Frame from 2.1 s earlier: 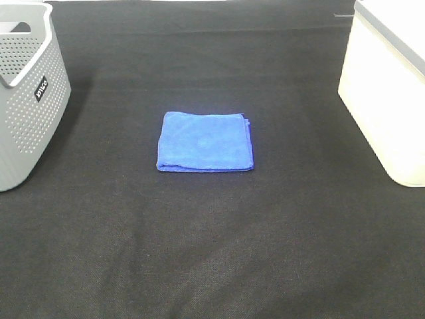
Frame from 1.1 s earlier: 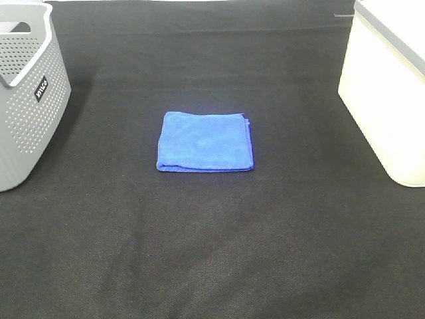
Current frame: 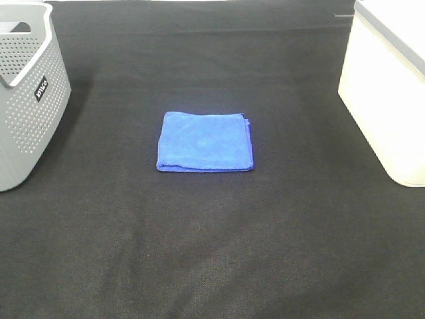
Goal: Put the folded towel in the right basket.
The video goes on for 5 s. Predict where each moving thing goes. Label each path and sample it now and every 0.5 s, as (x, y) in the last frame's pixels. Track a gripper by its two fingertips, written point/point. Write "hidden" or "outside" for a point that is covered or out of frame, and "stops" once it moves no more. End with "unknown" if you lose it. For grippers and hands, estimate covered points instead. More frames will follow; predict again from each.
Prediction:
folded blue towel: (205, 142) (205, 142) (205, 142) (205, 142) (205, 142) (205, 142) (205, 142) (201, 142) (192, 142) (198, 99) (214, 3)
black robot gripper: outside outside outside outside outside (248, 71)/(297, 94) (240, 102)/(283, 122) (216, 131)/(252, 146) (182, 141)/(202, 148) (187, 146)/(193, 148) outside

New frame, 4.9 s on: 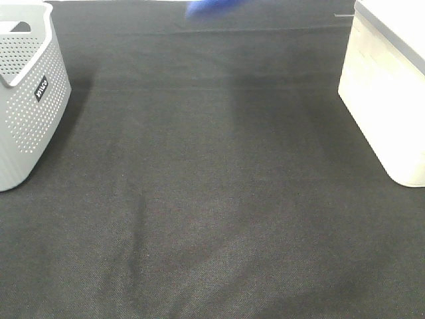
folded blue towel: (214, 3) hidden (422, 51) hidden hidden hidden hidden hidden hidden hidden hidden

